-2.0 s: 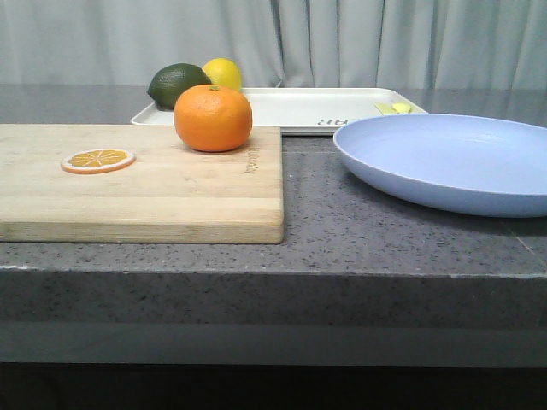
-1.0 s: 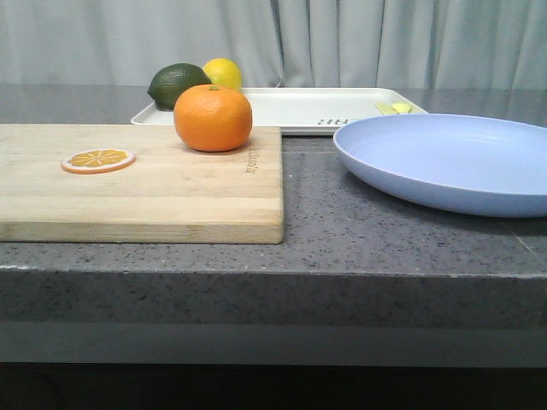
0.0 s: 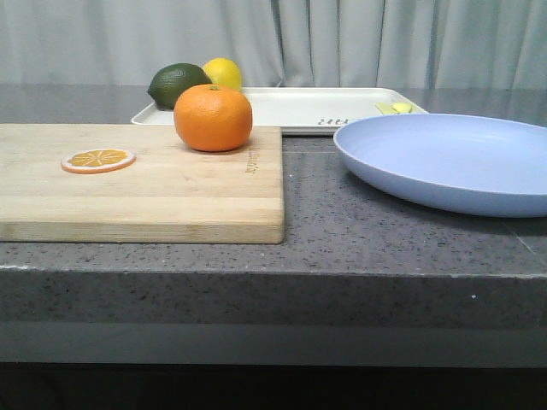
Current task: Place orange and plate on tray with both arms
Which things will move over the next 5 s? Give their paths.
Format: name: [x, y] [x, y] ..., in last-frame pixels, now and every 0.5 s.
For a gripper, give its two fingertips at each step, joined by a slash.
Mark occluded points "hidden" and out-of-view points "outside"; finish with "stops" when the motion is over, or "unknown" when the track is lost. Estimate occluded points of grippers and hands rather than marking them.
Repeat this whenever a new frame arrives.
whole orange: [213, 118] [213, 118] [213, 118] [213, 118] [213, 118] [213, 118] [215, 119] [217, 120] [293, 97] [388, 79] [425, 110]
robot's left gripper: outside outside outside outside [88, 46]/[158, 49] [190, 92]/[248, 101] [213, 136]/[266, 149] [212, 152]/[257, 164] [255, 107]/[302, 117] [403, 112]/[462, 125] [444, 159]/[506, 179]

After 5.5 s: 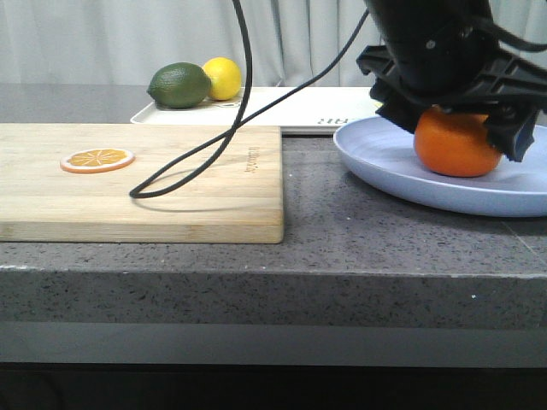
robot's left gripper: [446, 145]/[518, 165] outside outside outside outside stops

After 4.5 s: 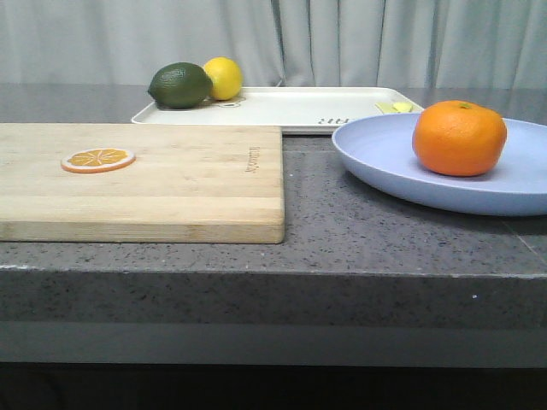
whole orange: [459, 138] [456, 135] [442, 121] [405, 94] [341, 56] [304, 46] [299, 71] [300, 82] [301, 83] [301, 90] [301, 90]
light blue plate: [463, 162] [461, 159] [449, 144] [412, 115] [347, 74] [309, 61] [304, 83] [305, 93] [306, 94] [307, 102] [307, 102]
robot's right gripper: outside outside outside [493, 120]/[498, 125] [396, 59]/[400, 63] [355, 95]/[359, 98] [357, 108]/[361, 111] [361, 111]/[365, 114] [361, 112]/[366, 115] [351, 104]/[380, 123] [356, 49]/[389, 69]

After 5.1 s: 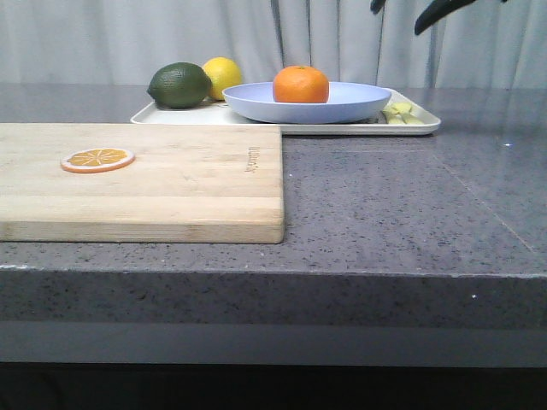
robot's right gripper: [359, 22]/[393, 42] outside outside stops

